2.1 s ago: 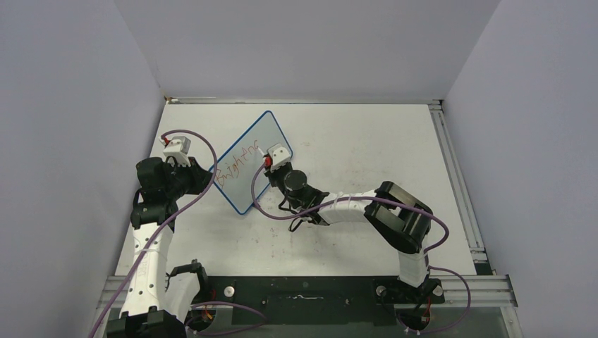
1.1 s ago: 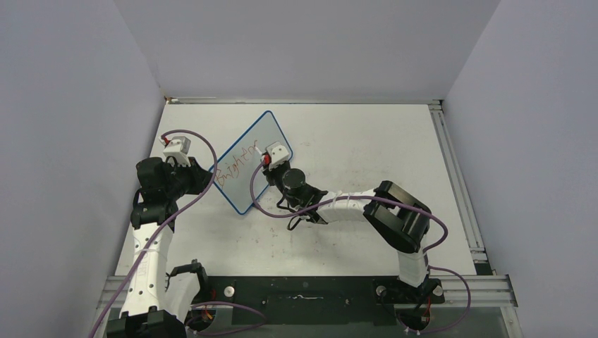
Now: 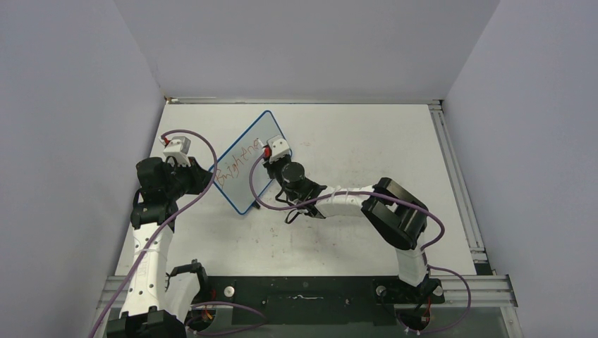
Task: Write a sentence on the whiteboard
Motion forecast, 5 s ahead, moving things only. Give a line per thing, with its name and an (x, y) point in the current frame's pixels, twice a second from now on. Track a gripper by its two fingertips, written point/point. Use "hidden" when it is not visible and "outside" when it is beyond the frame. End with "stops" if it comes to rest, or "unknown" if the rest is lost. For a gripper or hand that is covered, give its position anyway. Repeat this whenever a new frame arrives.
blue-framed whiteboard: (250, 162) (250, 162) (250, 162) (250, 162) (250, 162) (250, 162) (251, 164) (257, 168) (265, 170) stops
white marker with red tip: (265, 148) (263, 151) (269, 149) (286, 144) (313, 144) (326, 146) (331, 149) (333, 157) (330, 167) (326, 170) (318, 164)
robot's left gripper: (209, 173)/(212, 173) (209, 173)/(212, 173) (209, 174)/(212, 174) (201, 177)/(218, 177) (203, 143)/(225, 147) (232, 134)/(249, 139) (249, 139)/(250, 140) (257, 144)/(258, 145) (274, 148)/(275, 149) stops
robot's right gripper: (264, 153)/(267, 151) (261, 156)/(265, 153) (265, 160)/(269, 158) (285, 148)/(289, 145) (313, 149)/(317, 147) (327, 151)/(332, 149) (330, 155)/(334, 153) (332, 162)/(336, 160) (334, 171)/(338, 169) (326, 173)/(330, 171) (317, 164)/(321, 162)

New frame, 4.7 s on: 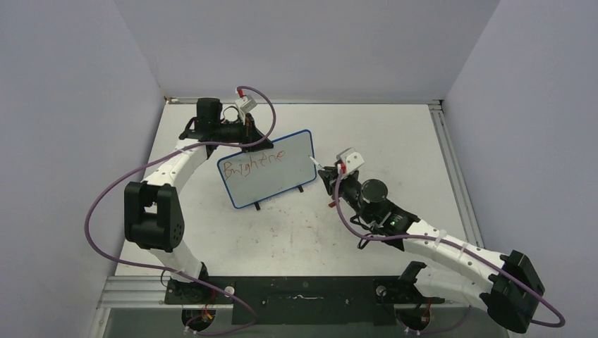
white marker with red tip: (320, 166) (317, 163) (313, 160) (309, 159) (306, 159) stops
robot's right gripper: (320, 170)/(324, 168) (317, 164)/(321, 161) (313, 167)/(316, 164) (307, 158)/(310, 156) (306, 160)/(309, 158) (304, 163)/(308, 160) (303, 165)/(306, 163) (304, 156)/(308, 153) stops

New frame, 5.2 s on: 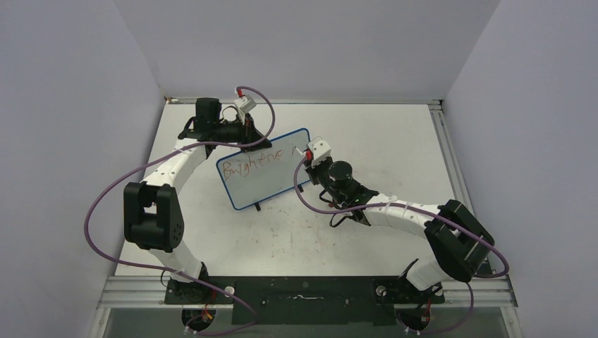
white marker with red tip: (305, 157) (304, 160) (304, 162) (304, 158) (306, 154) (308, 156) (296, 167) (274, 183) (249, 198) (246, 199) (251, 203)
robot's right gripper: (304, 160)/(308, 157) (305, 163)/(308, 161) (304, 165)/(307, 163) (304, 162)/(308, 159) (306, 157)/(309, 155) (307, 159)/(310, 157) (307, 164)/(310, 161) (265, 198)/(268, 194) (250, 202)/(253, 198) (251, 202)/(253, 198) (258, 207)/(260, 204)

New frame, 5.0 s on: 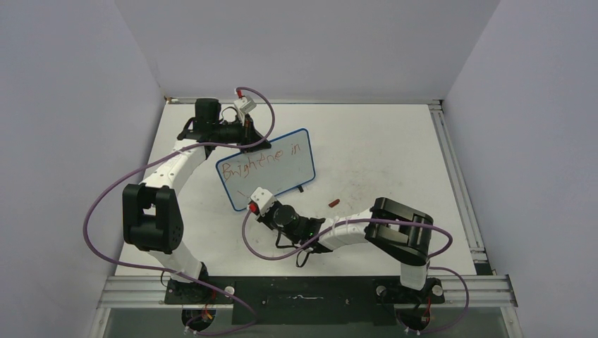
white marker with red tip: (251, 204) (252, 199) (252, 198) (251, 202) (249, 210) (249, 208) (251, 204) (250, 205) (251, 207) (257, 204) (258, 192)
robot's right gripper: (258, 207)/(261, 204) (255, 200)/(258, 197) (253, 196)/(256, 193) (256, 207)/(259, 204) (253, 219)/(256, 215) (253, 210)/(256, 207) (256, 205)/(259, 202) (255, 206)/(258, 203) (255, 210)/(258, 207) (258, 206)/(261, 203) (259, 195)/(262, 192)

